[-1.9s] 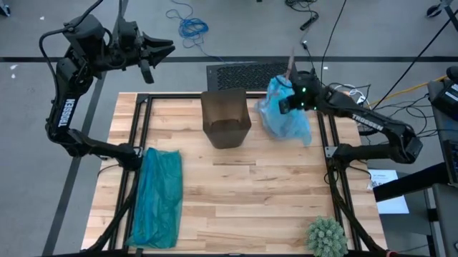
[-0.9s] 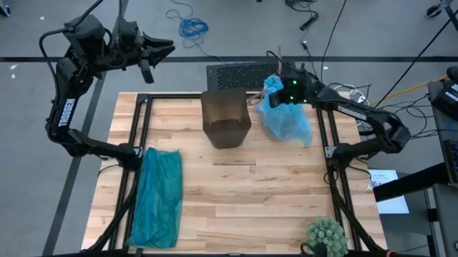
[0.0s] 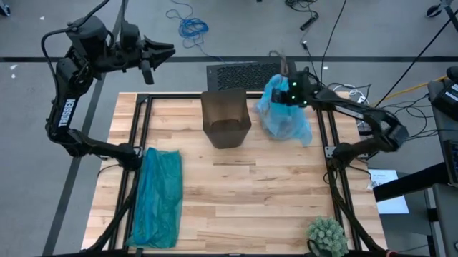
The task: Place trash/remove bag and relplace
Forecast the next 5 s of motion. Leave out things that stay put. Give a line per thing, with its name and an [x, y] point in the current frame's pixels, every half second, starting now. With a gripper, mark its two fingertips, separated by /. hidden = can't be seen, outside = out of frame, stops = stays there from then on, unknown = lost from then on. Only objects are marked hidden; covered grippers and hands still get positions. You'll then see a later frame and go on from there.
brown translucent bin: [225, 118] [225, 118] [225, 118] [225, 118] [226, 118] [230, 112] [236, 107] [243, 105] [249, 104] stops
robot's left gripper: [173, 47]/[175, 51] [176, 63]/[178, 65] [175, 105]/[178, 107] [171, 145]/[174, 146] [172, 157]/[175, 159] [170, 146]/[175, 151] [170, 152]/[174, 156] [172, 156]/[172, 156] [181, 137]/[181, 137] [180, 142]/[180, 142] [172, 156]/[172, 156]
robot's right gripper: [275, 99]/[275, 99] [279, 78]/[281, 77] [283, 64]/[285, 62] [281, 67]/[283, 64] [281, 68]/[282, 66] [280, 69]/[282, 67] [280, 69]/[282, 67] [280, 68]/[282, 66] [280, 64]/[282, 61] stops

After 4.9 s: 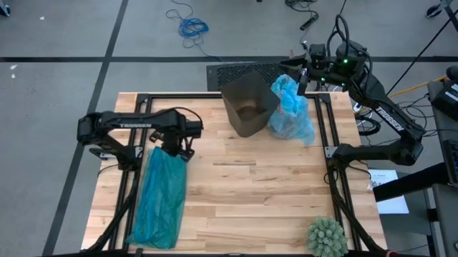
empty teal trash bag: [160, 199] [160, 199] [161, 201] [165, 202] [165, 202] [165, 202] [164, 202] [164, 202] [168, 200] [175, 193] [203, 151]
robot's left gripper: [172, 155]/[172, 155] [171, 148]/[176, 153] [178, 158]/[180, 161] [190, 153]/[190, 153] [170, 158]/[172, 159] [166, 166]/[173, 169] [163, 167]/[170, 170] [163, 167]/[170, 169] [164, 168]/[171, 170] [193, 158]/[193, 158] [209, 117]/[209, 117]

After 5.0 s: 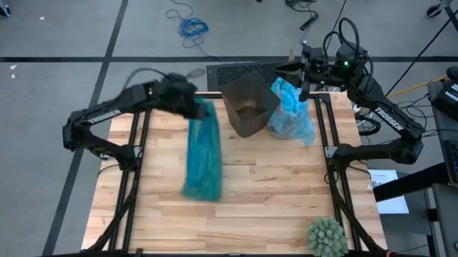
empty teal trash bag: [203, 151] [217, 81] [209, 73] [208, 74] [208, 73] [212, 64] [226, 52] [234, 47] [235, 48] [235, 51] [237, 59]
robot's left gripper: [209, 117]/[209, 117] [199, 53]/[199, 53] [195, 35]/[195, 35] [194, 35]/[194, 35] [195, 38]/[195, 38] [196, 40]/[196, 40] [190, 31]/[191, 34] [216, 40]/[217, 48] [201, 37]/[206, 46] [214, 31]/[219, 41] [219, 36]/[219, 37]
robot's right gripper: [275, 71]/[275, 68] [253, 72]/[252, 68] [213, 65]/[215, 61] [206, 64]/[215, 54] [198, 64]/[210, 55] [208, 53]/[209, 52] [242, 21]/[242, 21] [239, 24]/[239, 24] [249, 18]/[249, 18] [245, 23]/[245, 23] [246, 33]/[246, 33]

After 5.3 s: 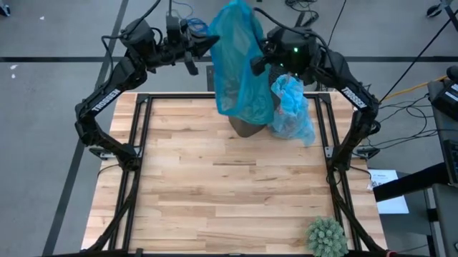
empty teal trash bag: [241, 67] [250, 60] [251, 59] [244, 59] [240, 69] [239, 77] [238, 77] [233, 74] [244, 76] [253, 79] [248, 78]
robot's left gripper: [219, 37]/[219, 37] [221, 42]/[221, 42] [221, 42]/[221, 42] [217, 38]/[217, 38] [214, 38]/[214, 38] [215, 43]/[215, 43] [216, 43]/[216, 43] [216, 40]/[216, 40] [212, 42]/[212, 42] [216, 62]/[216, 62] [214, 55]/[214, 55]
robot's right gripper: [260, 41]/[260, 41] [278, 27]/[283, 24] [271, 25]/[278, 20] [248, 25]/[253, 21] [252, 34]/[257, 30] [268, 65]/[273, 62] [272, 42]/[276, 38] [227, 52]/[227, 52] [255, 83]/[255, 83] [273, 78]/[273, 78] [257, 65]/[257, 65]

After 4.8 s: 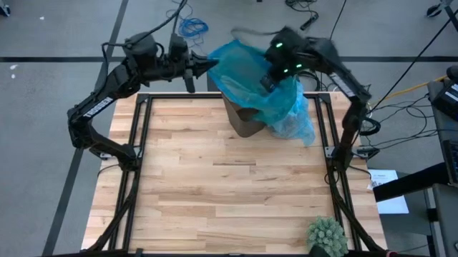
brown translucent bin: [249, 104] [249, 104] [249, 104] [249, 104] [249, 104] [249, 104] [249, 104] [248, 118] [246, 129] stops
empty teal trash bag: [255, 81] [237, 74] [233, 75] [241, 73] [249, 71] [252, 74] [241, 95] [231, 111] [228, 121] [242, 106] [264, 106]
robot's left gripper: [217, 62]/[217, 62] [216, 55]/[216, 55] [218, 57]/[218, 57] [218, 55]/[218, 55] [216, 57]/[216, 57] [219, 68]/[219, 68] [220, 73]/[220, 73] [211, 76]/[211, 76] [196, 85]/[196, 85] [196, 82]/[196, 82] [222, 78]/[222, 78]
robot's right gripper: [267, 77]/[267, 77] [232, 63]/[232, 63] [246, 51]/[246, 51] [204, 64]/[204, 64] [236, 88]/[236, 88] [264, 79]/[264, 79] [247, 109]/[247, 109] [244, 137]/[244, 137] [239, 144]/[239, 144] [248, 116]/[248, 116] [265, 109]/[265, 109]

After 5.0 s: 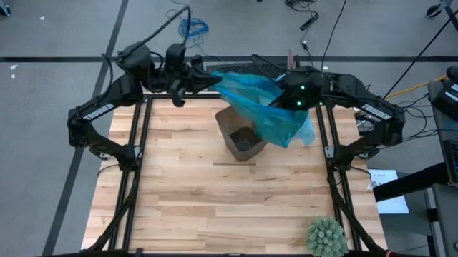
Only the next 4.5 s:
empty teal trash bag: [263, 106] [271, 108] [270, 112] [260, 114] [256, 110] [248, 104] [240, 98] [232, 98] [226, 100] [225, 102]
robot's left gripper: [222, 79]/[222, 79] [222, 77]/[222, 77] [223, 75]/[223, 75] [222, 69]/[222, 69] [219, 59]/[219, 59] [217, 61]/[217, 61] [214, 62]/[214, 62] stops
robot's right gripper: [265, 108]/[265, 108] [272, 87]/[272, 87] [264, 71]/[264, 71] [276, 73]/[276, 73] [282, 132]/[282, 132] [250, 146]/[250, 146] [243, 113]/[243, 113] [238, 101]/[238, 101] [238, 119]/[238, 119] [249, 112]/[249, 112]

